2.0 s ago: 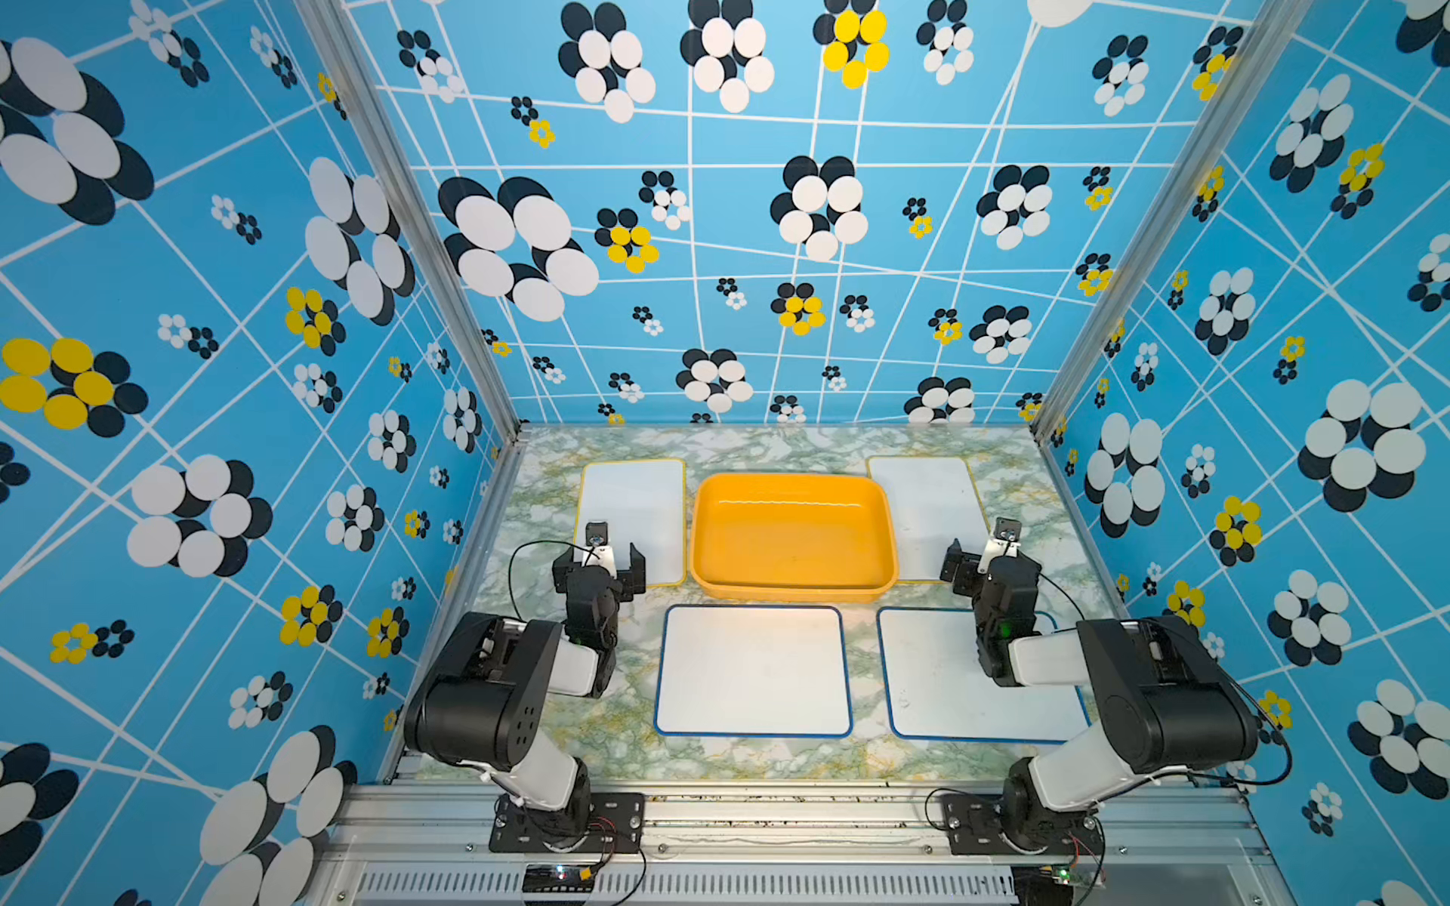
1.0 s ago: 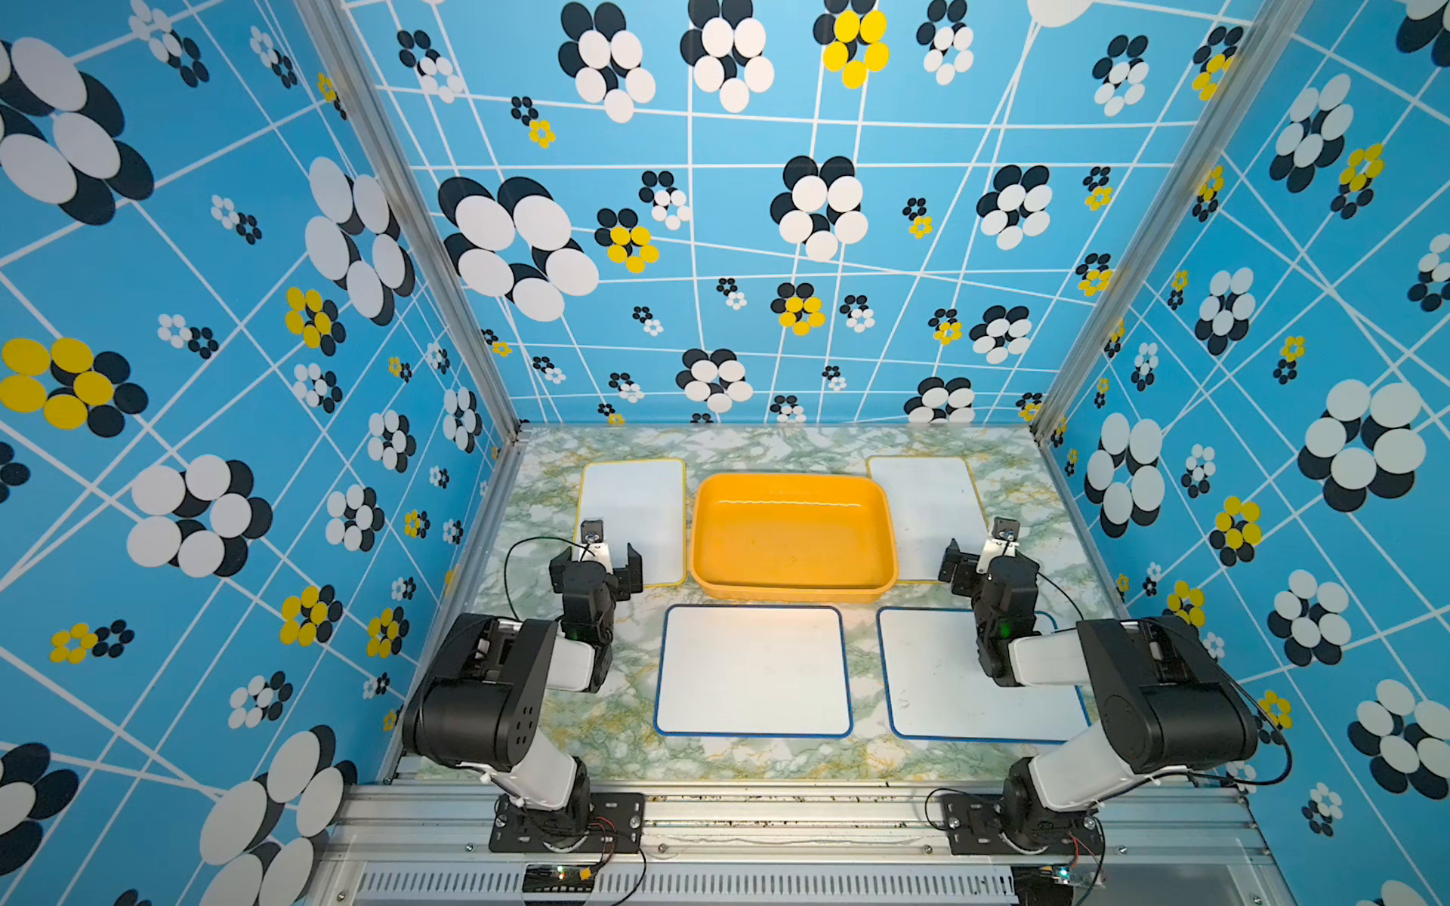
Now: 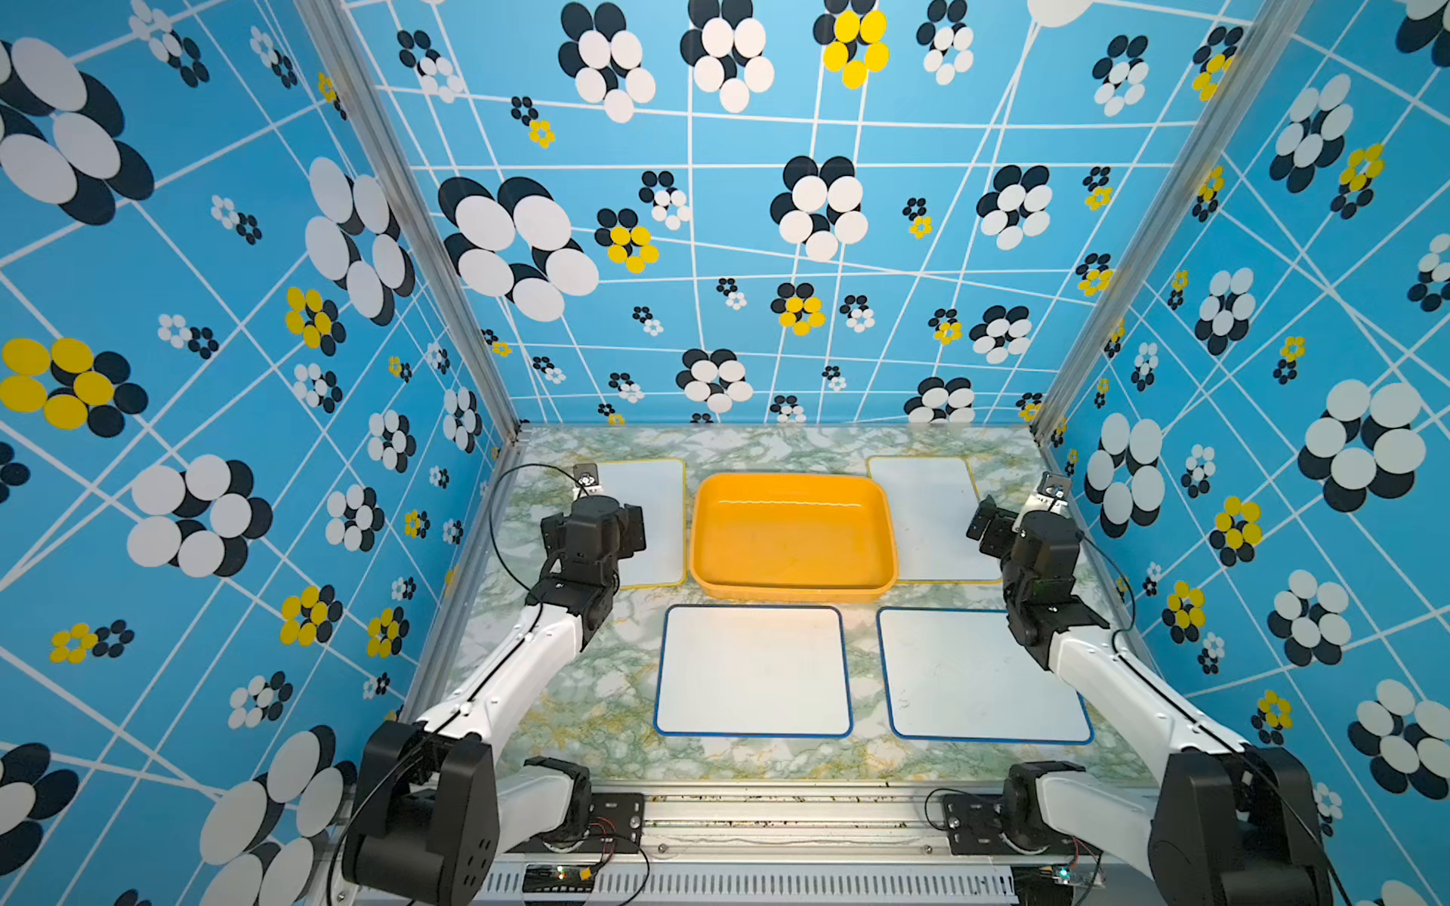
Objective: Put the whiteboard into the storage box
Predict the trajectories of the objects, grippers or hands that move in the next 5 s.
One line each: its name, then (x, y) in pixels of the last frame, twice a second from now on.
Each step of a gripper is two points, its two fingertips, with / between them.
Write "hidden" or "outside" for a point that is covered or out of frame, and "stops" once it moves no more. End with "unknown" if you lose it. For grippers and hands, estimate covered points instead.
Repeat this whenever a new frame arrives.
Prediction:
blue-framed whiteboard: (754, 670) (754, 670) (754, 670) (754, 670) (754, 670) (768, 667) (780, 662) (783, 661) (777, 664) (768, 668) (761, 670)
robot's left gripper: (565, 516)/(625, 509) (590, 581)/(653, 572) (605, 673)/(668, 659) (624, 702)/(684, 686) (641, 703)/(699, 689) (669, 691)/(724, 678) (683, 690)/(733, 670) (688, 687)/(736, 668) (679, 694)/(734, 680) (664, 709)/(723, 703) (667, 709)/(722, 691)
robot's right gripper: (991, 498)/(1053, 517) (935, 534)/(994, 549) (881, 622)/(937, 633) (848, 665)/(900, 678) (835, 667)/(884, 681) (824, 678)/(873, 690) (824, 679)/(872, 690) (830, 678)/(878, 687) (824, 678)/(872, 685) (812, 679)/(857, 686) (813, 680)/(856, 687)

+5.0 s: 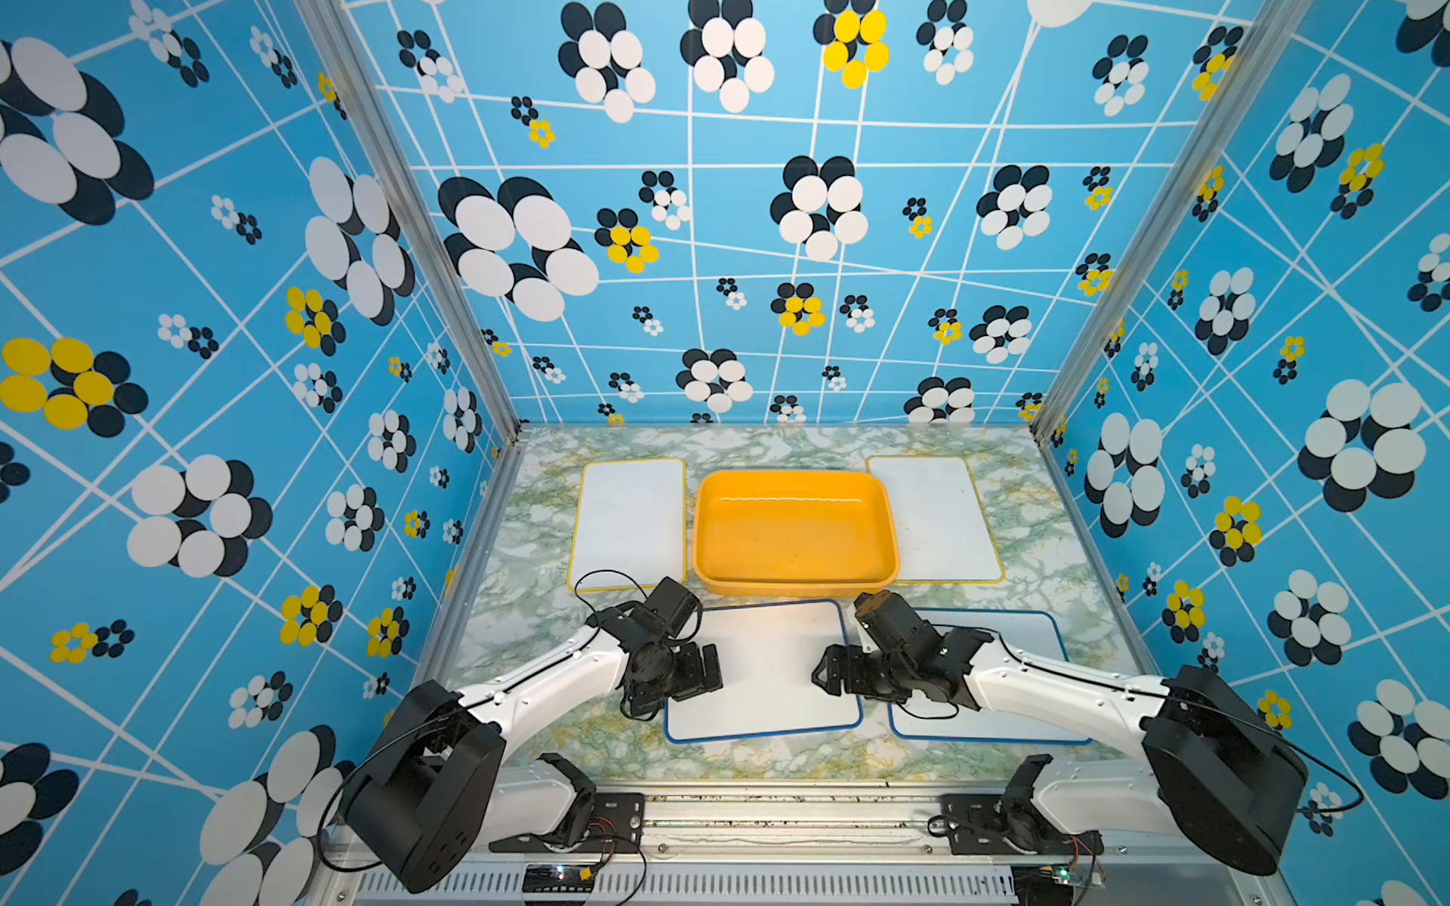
blue-framed whiteboard: (761, 670) (773, 664) (772, 673) (769, 673) (766, 673) (764, 672) (767, 668) (766, 662) (756, 656) (736, 655) (739, 613)
robot's left gripper: (667, 709)/(722, 691) (688, 706)/(734, 680) (690, 738)/(723, 710) (675, 732)/(700, 711) (673, 713)/(696, 695) (674, 706)/(691, 693) (681, 704)/(691, 696) (695, 687)/(700, 683) (690, 678)/(694, 675) (677, 670)/(680, 668) (676, 631)/(679, 630)
robot's right gripper: (813, 680)/(856, 687) (823, 660)/(867, 668) (819, 654)/(860, 662) (815, 674)/(857, 680) (818, 683)/(861, 688) (817, 684)/(860, 689) (817, 684)/(860, 689) (816, 683)/(859, 688) (824, 693)/(870, 698) (842, 658)/(891, 660) (861, 612)/(917, 610)

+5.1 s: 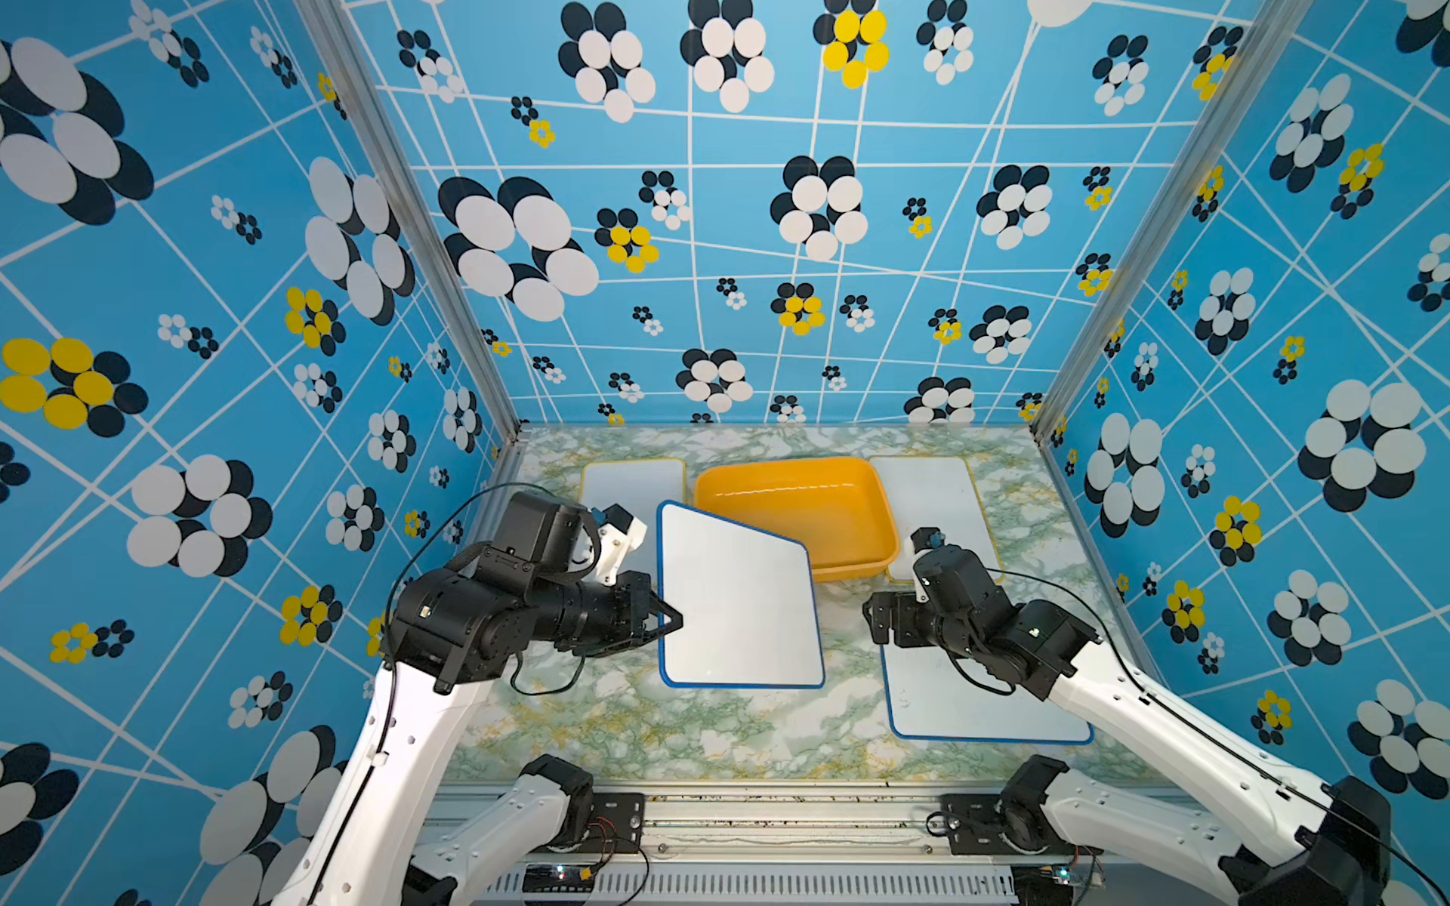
blue-framed whiteboard: (741, 602) (773, 516) (787, 492) (797, 485) (796, 496) (802, 500) (807, 502) (803, 509) stops
robot's left gripper: (678, 621)/(681, 620) (719, 528)/(722, 526) (739, 480)/(742, 478) (749, 485)/(752, 483) (747, 498)/(750, 497) (751, 504)/(753, 502) (735, 516)/(746, 511) (710, 534)/(728, 528) (702, 528)/(726, 521) (740, 633)/(769, 628) (796, 661)/(825, 656)
robot's right gripper: (866, 608)/(923, 606) (886, 584)/(947, 580) (893, 579)/(955, 572) (893, 576)/(954, 570) (892, 578)/(953, 572) (894, 580)/(956, 574) (901, 587)/(963, 582) (921, 595)/(985, 596) (952, 615)/(1018, 629) (1005, 626)/(1069, 659) (1028, 640)/(1084, 683)

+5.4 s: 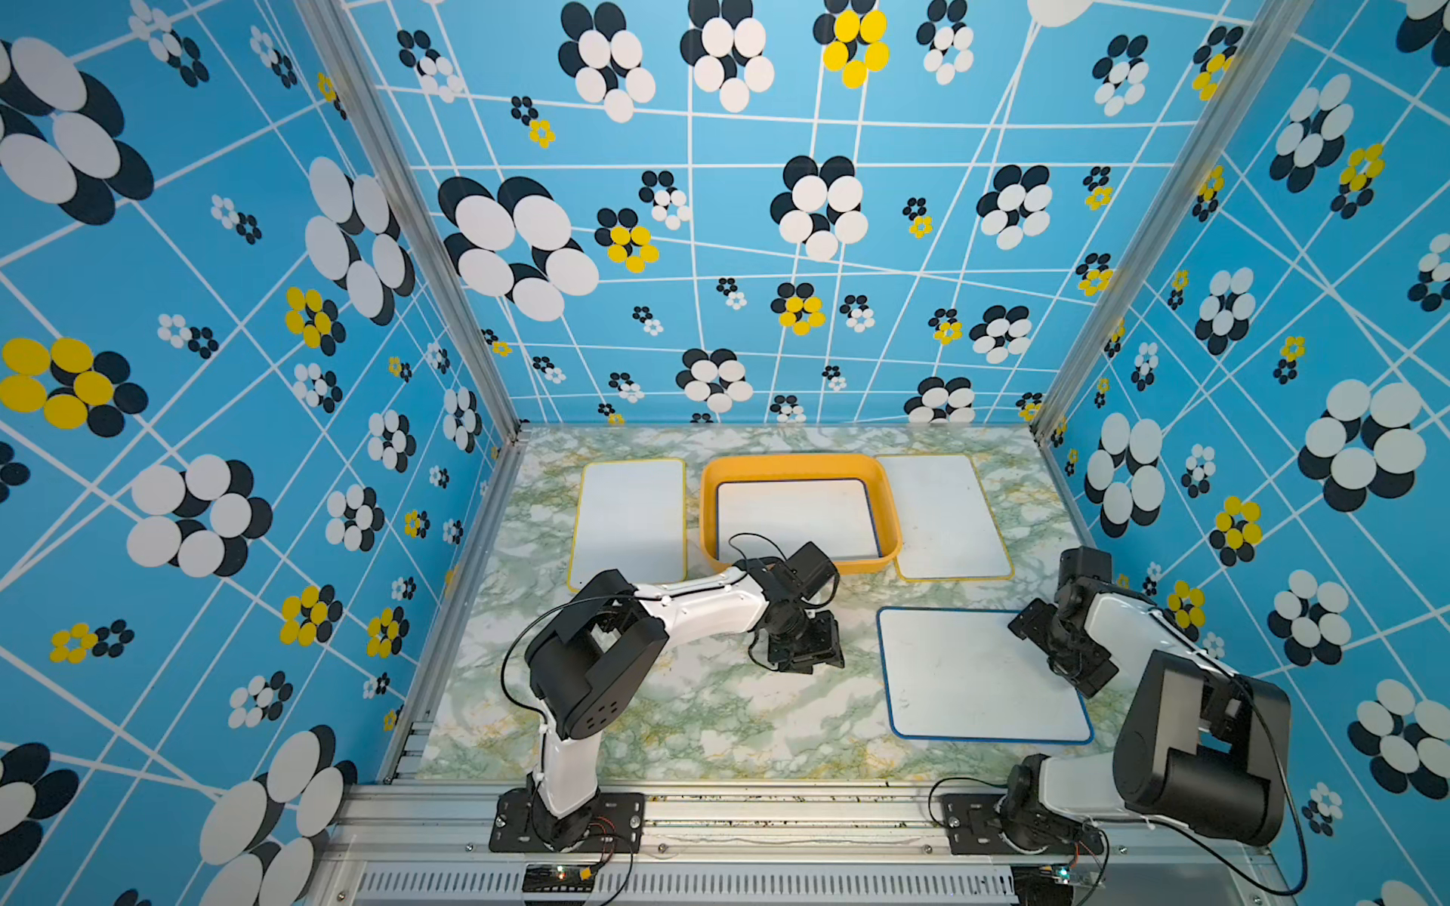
blue-framed whiteboard: (981, 673) (981, 673) (977, 673) (956, 669) (921, 667) (883, 670) (843, 674) (804, 678) stops
robot's left gripper: (814, 670)/(843, 665) (834, 672)/(864, 667) (834, 675)/(867, 671) (832, 686)/(866, 679) (817, 679)/(849, 668) (779, 674)/(811, 662) (746, 677)/(781, 667) (698, 691)/(734, 677) (699, 679)/(736, 668) (672, 697)/(714, 687) (682, 709)/(734, 701)
robot's right gripper: (1028, 638)/(1078, 683) (1028, 635)/(1077, 678) (1034, 632)/(1076, 677) (1009, 617)/(1044, 658) (975, 623)/(1010, 662) (931, 627)/(967, 659) (897, 650)/(938, 673) (850, 654)/(890, 673) (853, 660)/(895, 680) (867, 674)/(916, 688) (859, 674)/(908, 687)

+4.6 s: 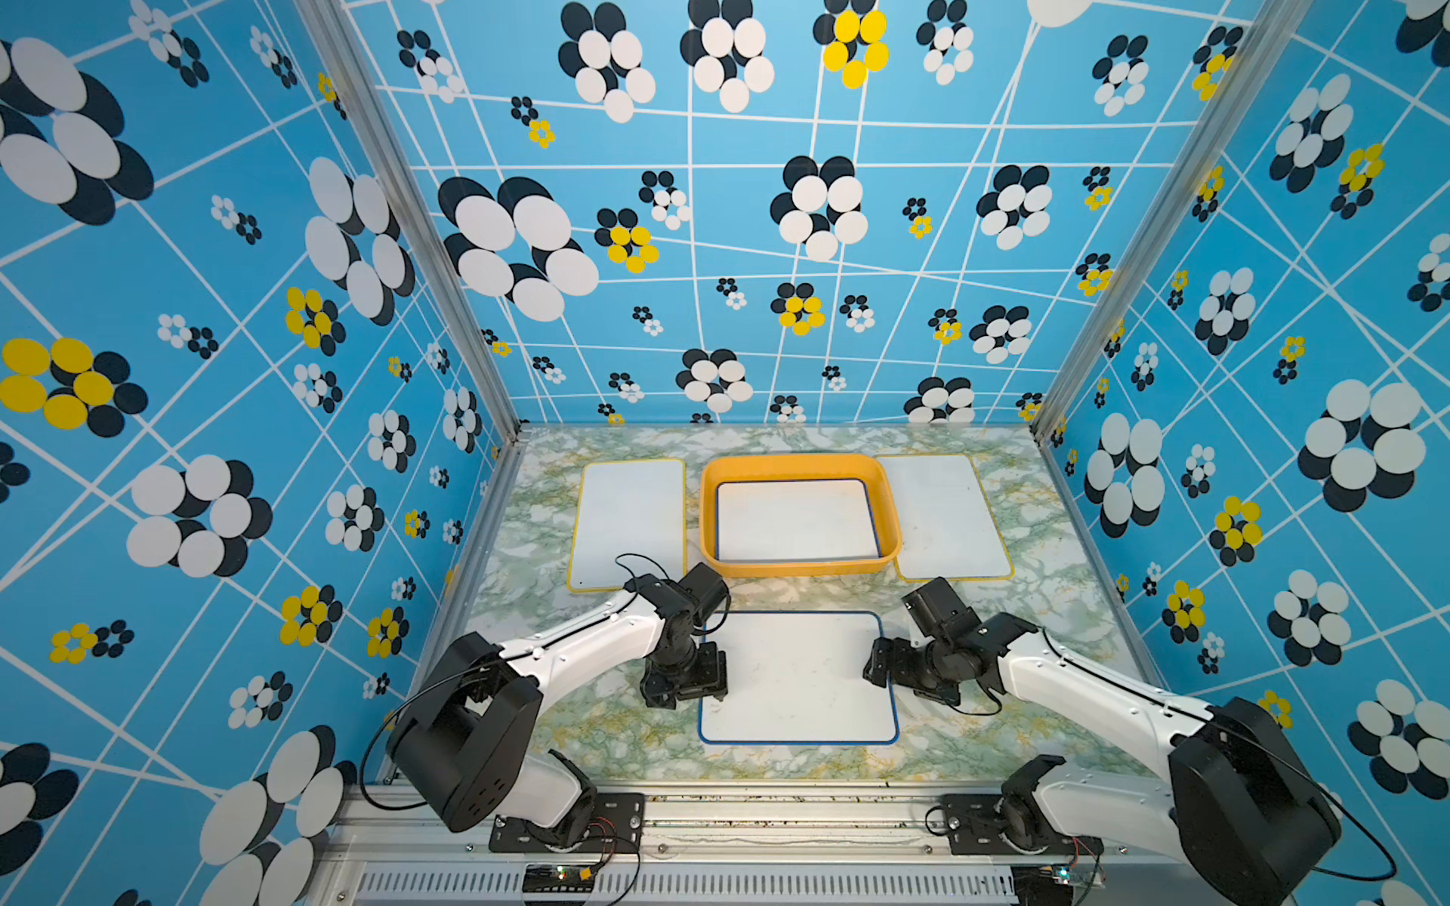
robot's left gripper: (675, 706)/(720, 699) (686, 708)/(738, 700) (704, 718)/(755, 706) (720, 748)/(767, 723) (717, 738)/(761, 708) (702, 692)/(750, 672) (679, 668)/(731, 664) (686, 685)/(744, 682) (693, 694)/(751, 685) (694, 695)/(748, 677) (698, 693)/(747, 669)
robot's right gripper: (866, 675)/(915, 689) (855, 672)/(905, 686) (847, 667)/(895, 680) (847, 651)/(892, 662) (847, 650)/(892, 661) (848, 660)/(892, 673) (858, 688)/(904, 704) (853, 682)/(902, 692) (840, 672)/(883, 681) (840, 667)/(882, 679) (841, 656)/(882, 667)

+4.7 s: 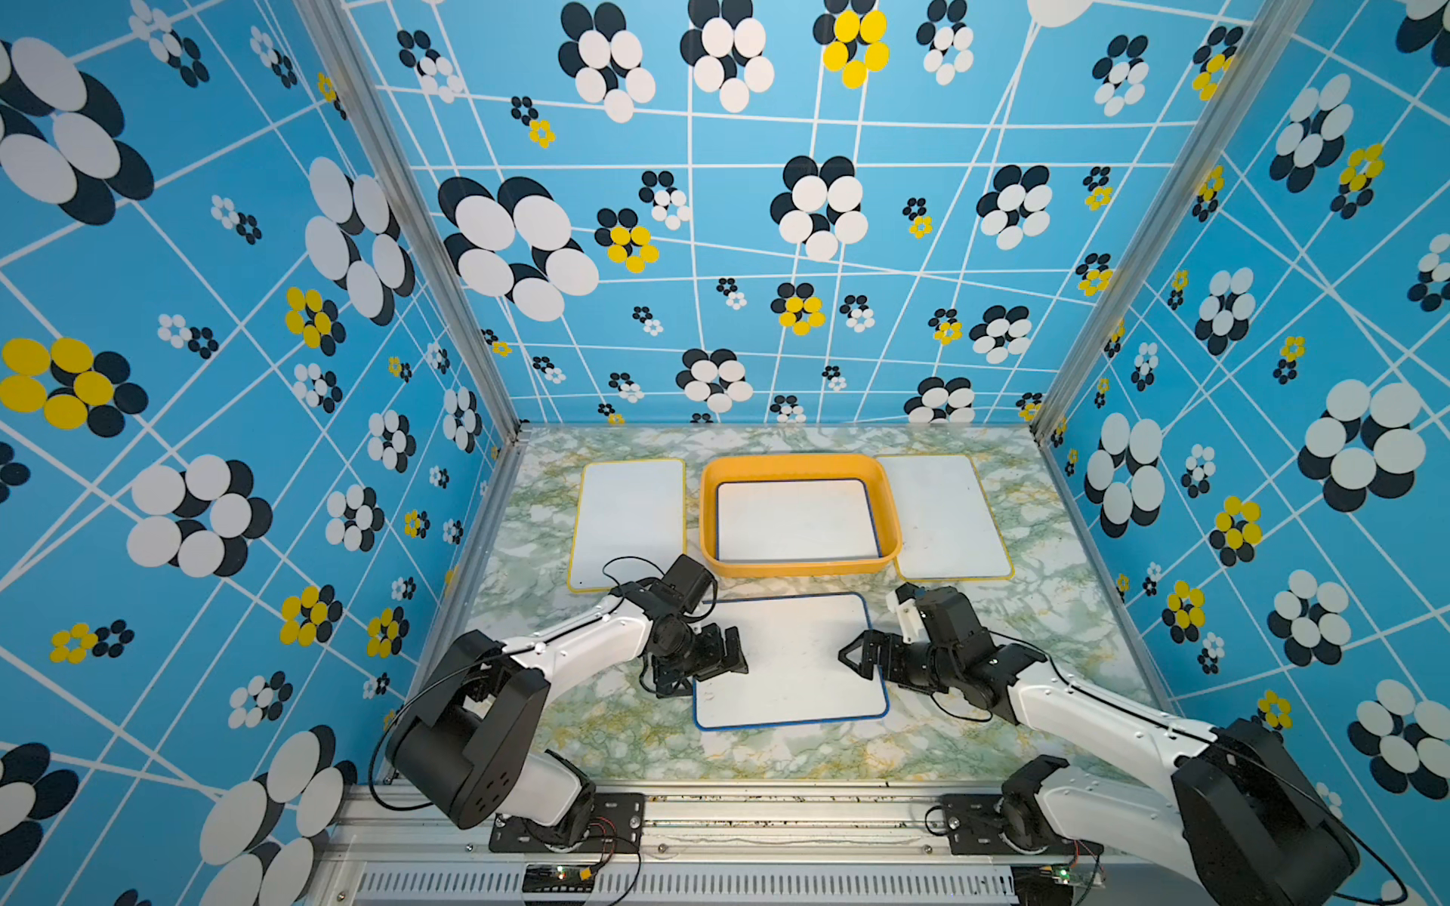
robot's left gripper: (696, 695)/(748, 675) (701, 689)/(749, 665) (695, 684)/(731, 663) (695, 683)/(717, 670) (697, 681)/(709, 674) (699, 678)/(704, 675) (707, 662)/(711, 659) (718, 663)/(725, 658) (732, 654)/(741, 647) stops

